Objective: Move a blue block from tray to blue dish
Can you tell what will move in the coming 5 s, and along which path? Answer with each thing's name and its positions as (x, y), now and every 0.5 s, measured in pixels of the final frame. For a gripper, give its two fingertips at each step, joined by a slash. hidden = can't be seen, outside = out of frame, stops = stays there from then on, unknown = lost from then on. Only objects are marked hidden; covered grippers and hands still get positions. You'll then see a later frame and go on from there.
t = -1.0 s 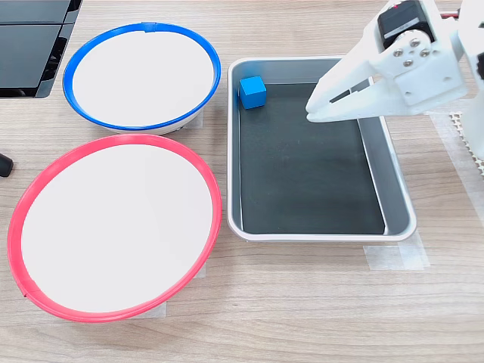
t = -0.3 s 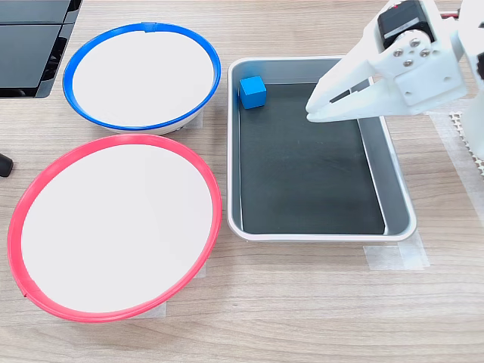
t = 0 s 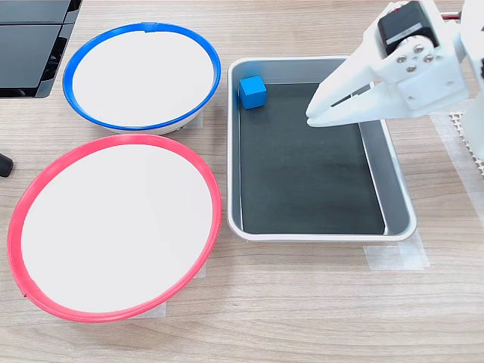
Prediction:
blue block: (253, 92) (253, 92) (253, 92) (253, 92) (253, 92) (252, 93) (252, 95) (257, 99) (296, 92) (235, 97) (174, 102)
white gripper: (307, 115)/(308, 123) (302, 58)/(305, 64) (270, 54)/(269, 52) (263, 82)/(254, 52) (255, 98)/(245, 64) (254, 108)/(244, 74) (255, 116)/(244, 82) (268, 123)/(255, 87) (306, 109)/(295, 83) (238, 75)/(235, 56) (170, 41)/(175, 29)

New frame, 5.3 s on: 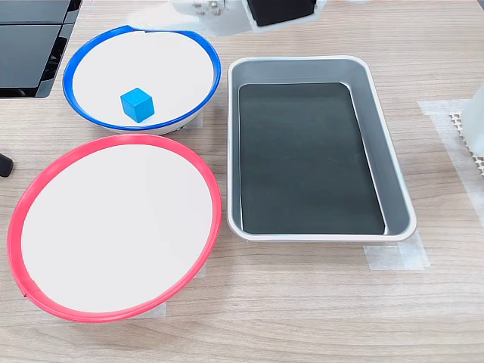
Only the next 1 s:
white gripper: (129, 20)/(139, 13) (202, 56)/(208, 56) (274, 92)/(277, 99)

